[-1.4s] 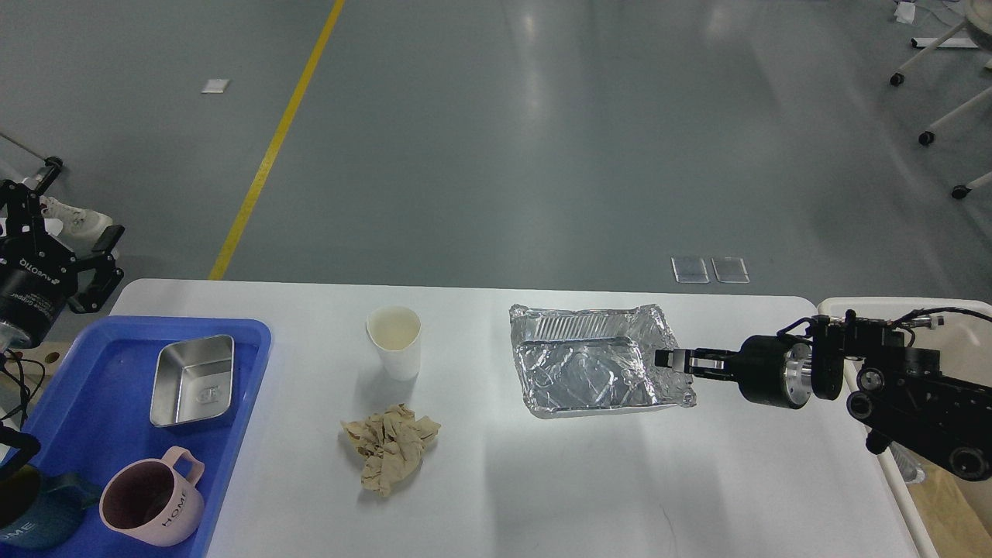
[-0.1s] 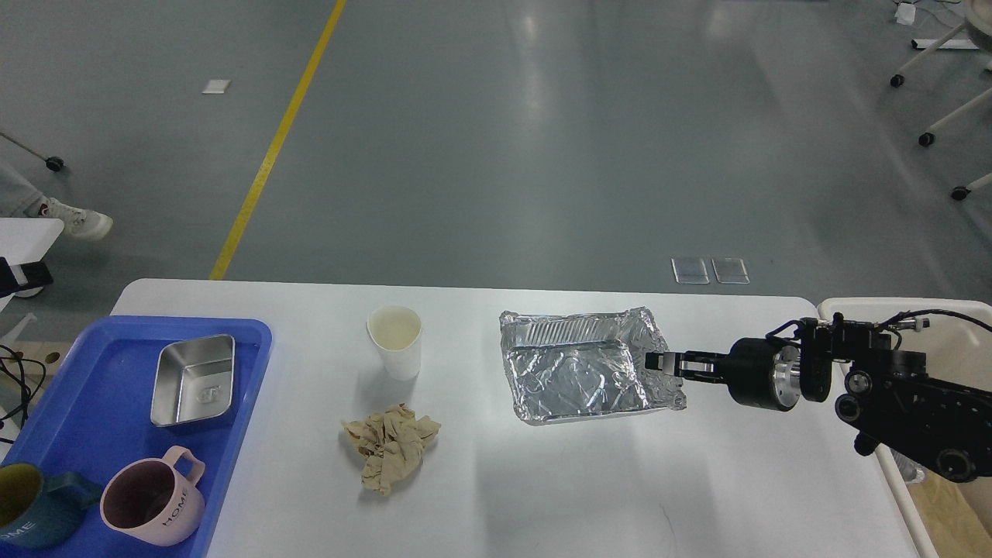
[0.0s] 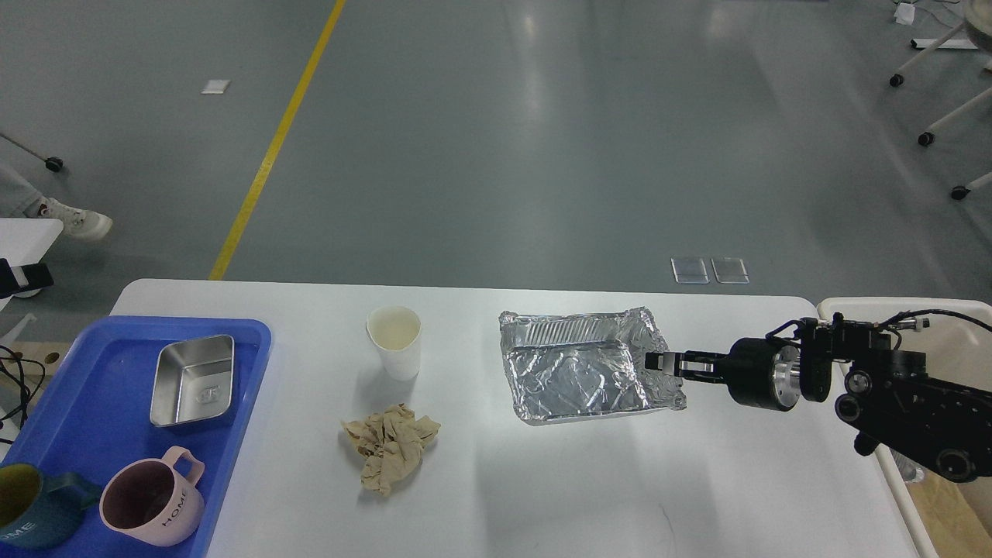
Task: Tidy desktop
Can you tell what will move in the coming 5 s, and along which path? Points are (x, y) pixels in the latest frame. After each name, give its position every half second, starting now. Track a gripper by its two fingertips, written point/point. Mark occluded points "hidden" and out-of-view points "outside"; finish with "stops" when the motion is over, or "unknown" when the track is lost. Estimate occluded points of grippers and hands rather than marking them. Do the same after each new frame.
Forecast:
white paper cup: (395, 341) (395, 341) (395, 341) (395, 341) (395, 344) (386, 308) (391, 198) (465, 162) (588, 270) (627, 335) (635, 359)
robot's left gripper: (48, 273)/outside (178, 277)/(125, 294) (323, 285)/(277, 293) (379, 318)/(346, 318) (375, 328)/(368, 328) (382, 329)/(382, 329) (368, 182)/(367, 182) (440, 111)/(439, 111) (590, 247)/(589, 246) (627, 308)/(625, 306) (632, 328)/(621, 319)

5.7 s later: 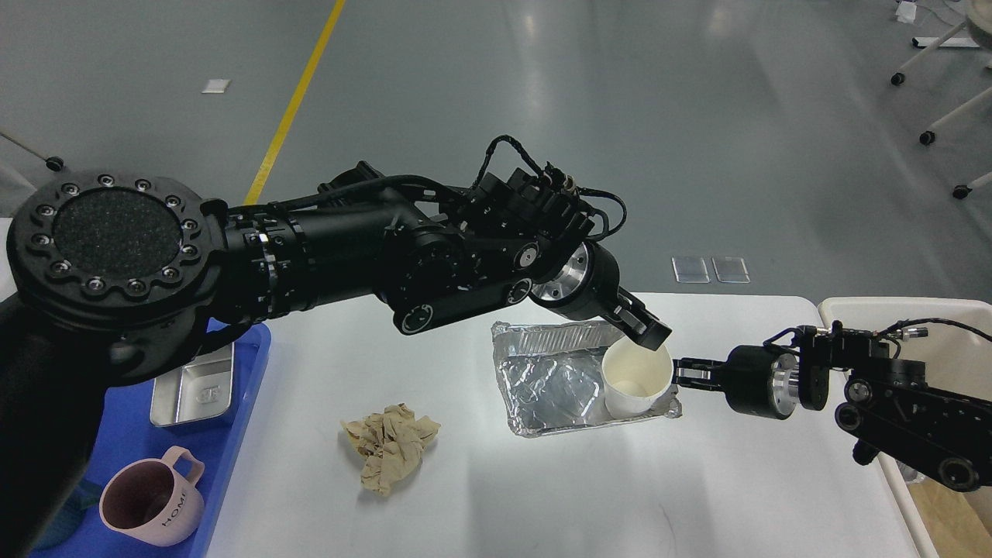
crumpled brown paper: (391, 446) (391, 446) (391, 446) (391, 446) (391, 446) (391, 446) (391, 446) (392, 447) (384, 451) (311, 372) (107, 161)
robot's left gripper: (665, 329)/(620, 293) (518, 256)/(475, 233) (315, 266)/(275, 247) (120, 268)/(62, 261) (80, 273)/(6, 270) (248, 345)/(193, 333) (376, 410)/(331, 393) (416, 436)/(383, 423) (396, 443)/(396, 443) (289, 331)/(289, 331) (103, 106)/(101, 105)

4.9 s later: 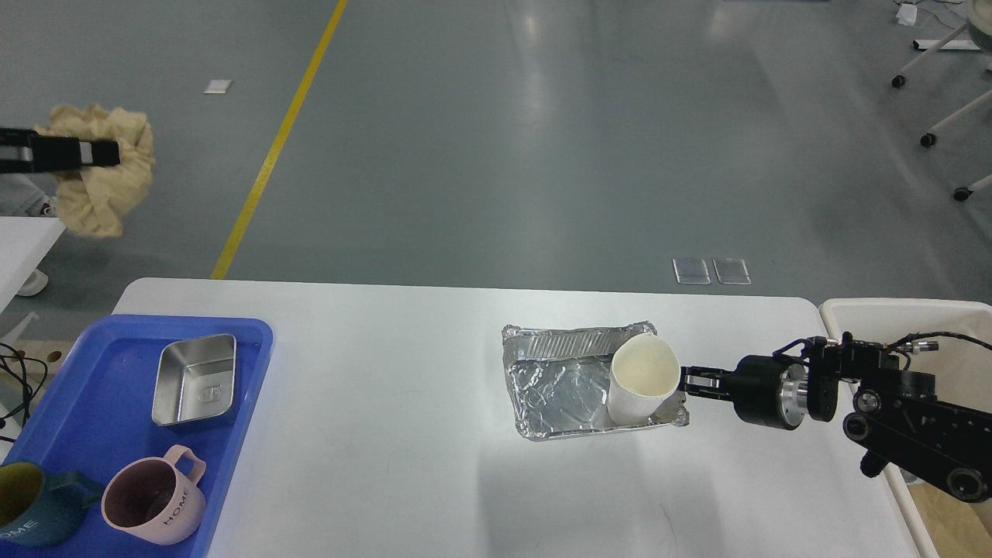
aluminium foil tray: (592, 381) (595, 381) (594, 383) (595, 380) (597, 377) (599, 373) (606, 366) (669, 339) (740, 334) (841, 349) (942, 364)
white paper cup: (643, 377) (646, 377) (645, 378) (645, 374) (645, 370) (650, 367) (658, 362) (725, 339) (759, 332) hidden hidden
crumpled brown paper: (101, 167) (131, 134) (409, 231) (474, 291) (535, 350) (561, 358) (575, 367) (641, 340) (716, 335) (827, 348) (937, 361)
robot's left gripper: (109, 129)/(107, 129) (163, 118)/(160, 118) (418, 217)/(415, 216) (559, 306)/(554, 303) (556, 338)/(542, 332) (600, 346)/(563, 331) (613, 333)/(565, 317) (541, 183)/(498, 198) outside/(216, 19) (88, 27)/(136, 93) (74, 63)/(127, 121)
robot's right gripper: (643, 370)/(643, 370) (646, 370)/(646, 370) (645, 372)/(645, 372) (643, 372)/(643, 372) (644, 365)/(644, 365) (643, 364)/(643, 364) (651, 361)/(651, 361) (732, 330)/(732, 330) (786, 315)/(786, 315) (951, 308)/(951, 308) outside

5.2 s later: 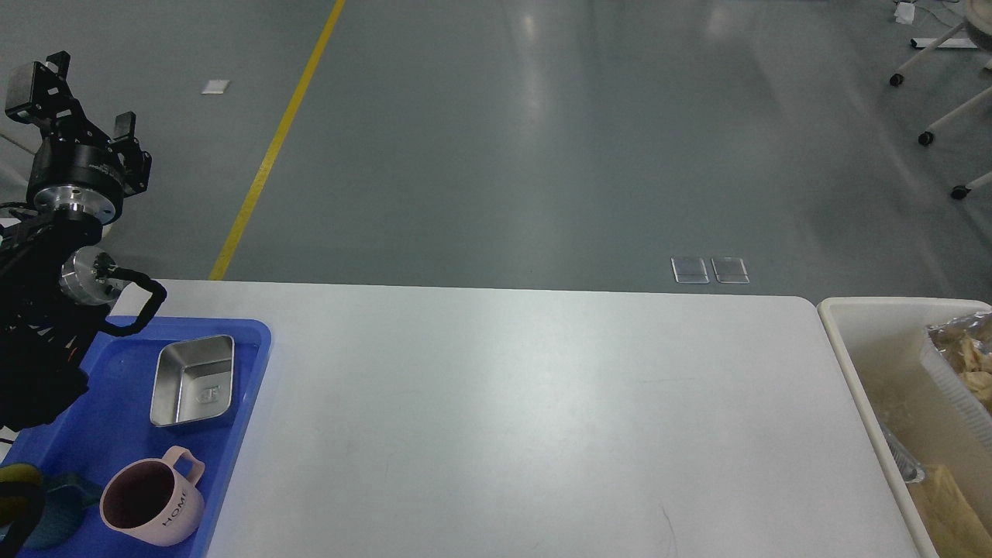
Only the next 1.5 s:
aluminium foil tray: (977, 369) (968, 393) (939, 409) (911, 425)
crumpled brown paper: (975, 366) (962, 385) (923, 395) (885, 405)
robot's left gripper: (64, 57)/(125, 112) (79, 80)/(145, 128) (92, 78)/(158, 126) (127, 76)/(199, 116)
robot's right gripper: outside outside outside outside/(935, 268)

